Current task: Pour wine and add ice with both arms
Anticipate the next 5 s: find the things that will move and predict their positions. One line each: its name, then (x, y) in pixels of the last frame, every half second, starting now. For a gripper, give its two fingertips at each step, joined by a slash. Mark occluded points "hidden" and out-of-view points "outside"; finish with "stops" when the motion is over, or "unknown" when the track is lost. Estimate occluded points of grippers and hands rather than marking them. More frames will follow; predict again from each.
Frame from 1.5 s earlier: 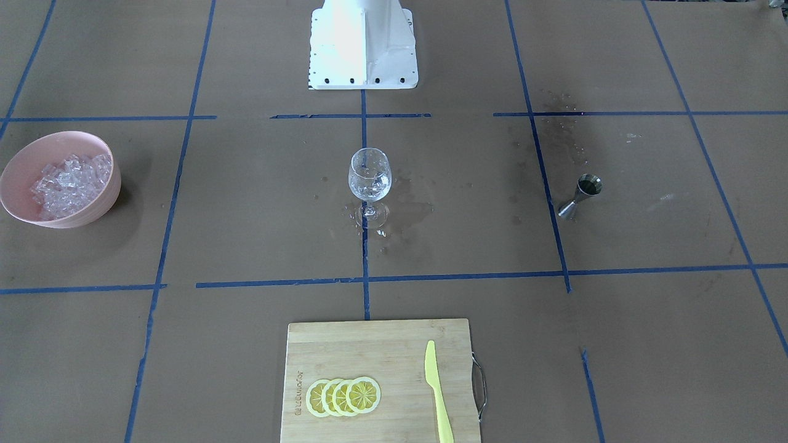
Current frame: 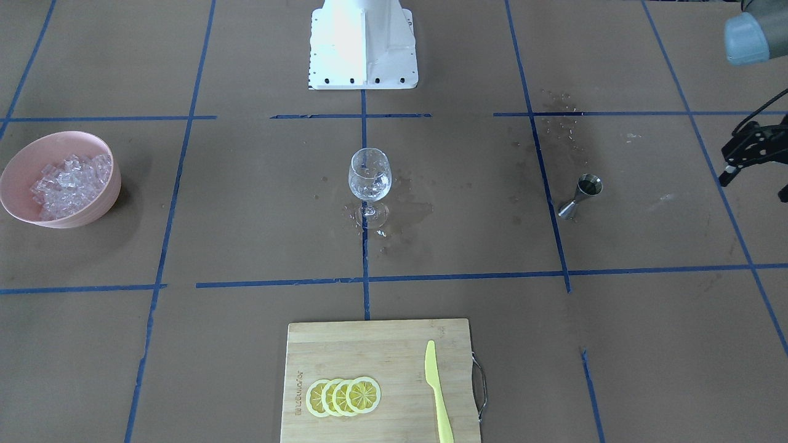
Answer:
robot's left gripper: (787, 198)/(730, 183) (700, 181)/(653, 167) (626, 158)/(582, 152) (617, 142)/(576, 144) (608, 144)/(569, 147) (602, 166)/(562, 170) (594, 179)/(554, 184) (595, 188)/(557, 194) (604, 195)/(566, 203) (606, 201)/(571, 207) (600, 205)/(569, 211)

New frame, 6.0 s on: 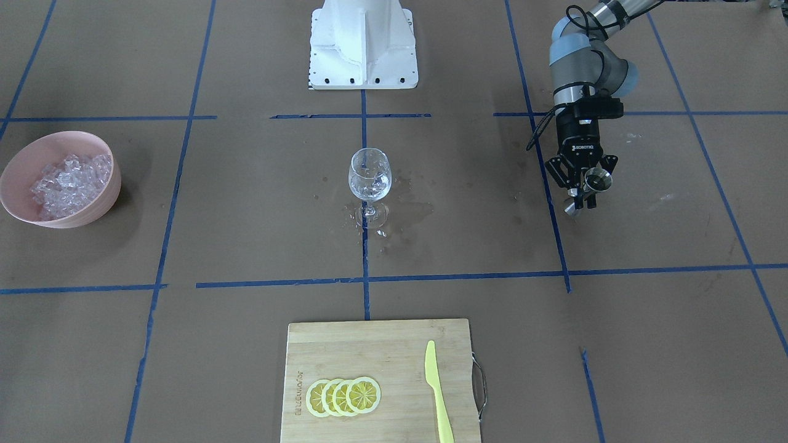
steel jigger: (590, 190) (534, 176) (485, 164) (451, 157) (430, 156) (414, 154) (403, 151) (405, 151) (407, 156) stops
robot's left gripper: (591, 209)/(581, 209) (562, 195)/(551, 194) (479, 186)/(468, 183) (451, 179)/(441, 175) (435, 181)/(426, 178) (412, 179)/(404, 177) (404, 171)/(397, 169) (405, 170)/(401, 168) (411, 178)/(406, 177) stops

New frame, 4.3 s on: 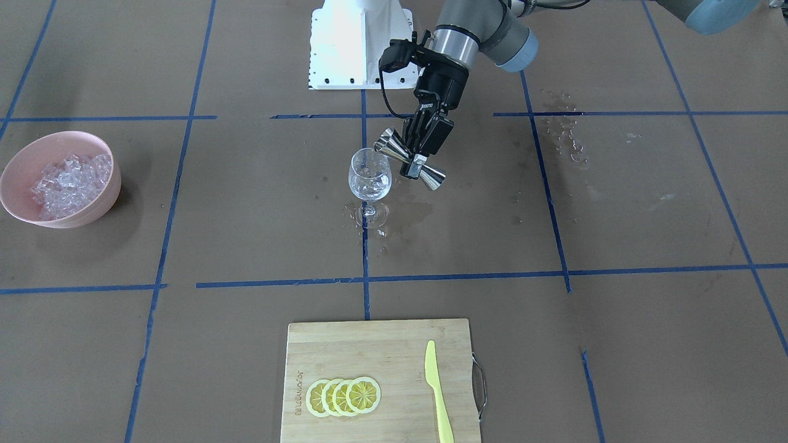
steel jigger: (409, 159) (408, 161) (406, 163) (406, 164) (406, 163) (405, 161) (466, 161) (544, 163) (571, 163) (603, 162) (620, 159)
robot's left gripper: (410, 180)/(406, 179) (409, 181)/(406, 181) (407, 182)/(405, 183) (407, 183)/(407, 185) (406, 184)/(408, 187) (406, 178)/(407, 181) (457, 185)/(451, 186) (545, 186)/(534, 185) (625, 185)/(614, 183) (622, 181)/(611, 179) (613, 178)/(604, 176)

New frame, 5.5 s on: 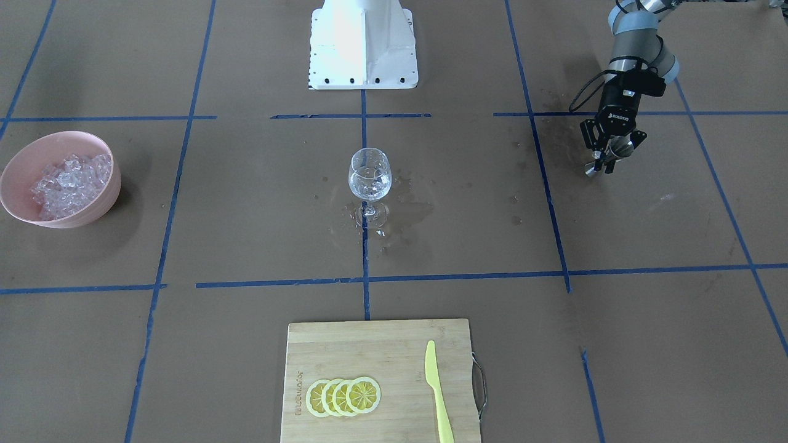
robot's left gripper: (606, 172)/(597, 170) (603, 167)/(594, 165) (601, 166)/(592, 164) (604, 166)/(588, 162) (605, 165)/(586, 161) (623, 157)/(583, 147) (635, 141)/(597, 126) (692, 130)/(649, 115) (752, 153)/(702, 140) outside/(761, 180) outside/(772, 196)
robot's right gripper: outside outside outside outside outside outside outside outside outside outside (11, 114)/outside

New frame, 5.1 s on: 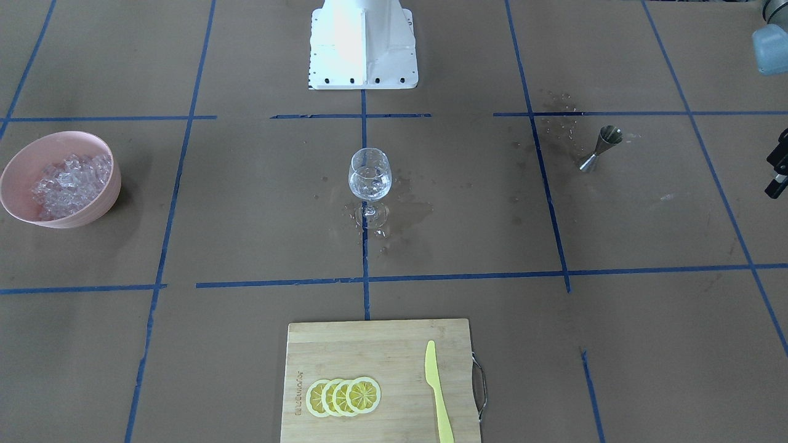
clear ice cube: (69, 177) (69, 177) (69, 177) (69, 177) (69, 177) (125, 169) (188, 159) (260, 152) (343, 149) (358, 153) (370, 159)
robot's left gripper: outside/(769, 196) outside/(757, 186) outside/(752, 182) outside/(751, 181) outside/(752, 180) outside/(751, 178) outside/(747, 174) outside/(743, 166) outside/(748, 165) stops
robot's right gripper: (23, 119)/outside (73, 152)/(26, 159) (93, 167)/(49, 172) (100, 170)/(60, 175) (95, 175)/(70, 178) (82, 170)/(68, 172) (137, 163)/(123, 166) (289, 142)/(276, 144) (358, 146)/(344, 148) (386, 151)/(372, 153) (384, 156)/(370, 158)

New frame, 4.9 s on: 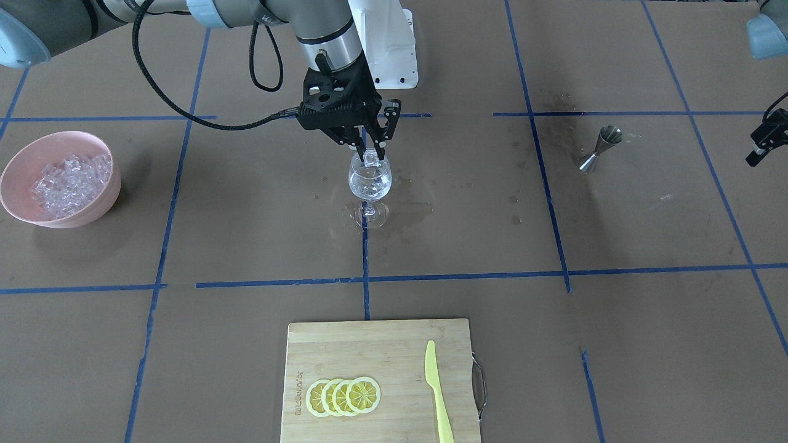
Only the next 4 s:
clear ice cube: (371, 156) (370, 181) stops
robot's left gripper: outside/(752, 163) outside/(752, 165) outside/(752, 166) outside/(761, 169) outside/(784, 168) outside outside outside outside
robot's right gripper: (385, 155)/(371, 157) (386, 159)/(359, 161) (348, 161)/(298, 163) (193, 197)/(138, 204) (54, 224)/outside outside outside outside outside

